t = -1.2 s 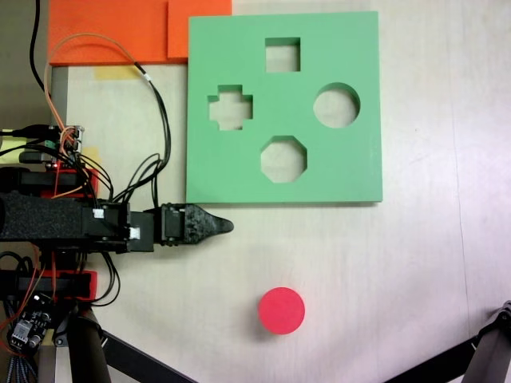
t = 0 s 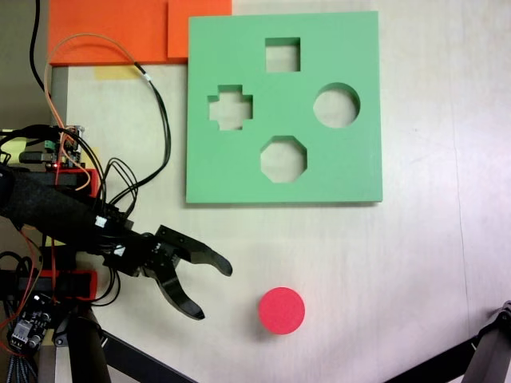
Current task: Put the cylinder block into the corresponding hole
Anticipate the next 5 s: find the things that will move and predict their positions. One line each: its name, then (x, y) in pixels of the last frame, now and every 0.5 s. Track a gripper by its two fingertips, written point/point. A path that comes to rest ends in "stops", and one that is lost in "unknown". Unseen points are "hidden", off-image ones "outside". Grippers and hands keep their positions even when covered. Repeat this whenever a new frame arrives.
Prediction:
red cylinder block: (281, 310) (281, 310) (281, 311) (281, 315) (281, 319) (287, 289) (303, 207) (318, 125) (329, 94) (336, 97) (340, 99)
gripper: (211, 312)/(227, 278) (231, 317)/(246, 280) (257, 335)/(275, 288) (281, 350)/(298, 304) (290, 356)/(307, 317) (285, 346)/(300, 305) (326, 213)/(316, 170) (347, 113)/(323, 77) (363, 110)/(341, 75) (373, 120)/(352, 85) (372, 123)/(352, 89)

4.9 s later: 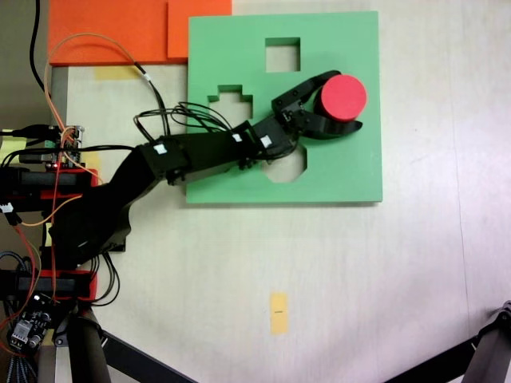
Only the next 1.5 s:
gripper: (372, 123)/(352, 88) (358, 123)/(331, 84) (308, 166)/(285, 133) (249, 239)/(227, 232)

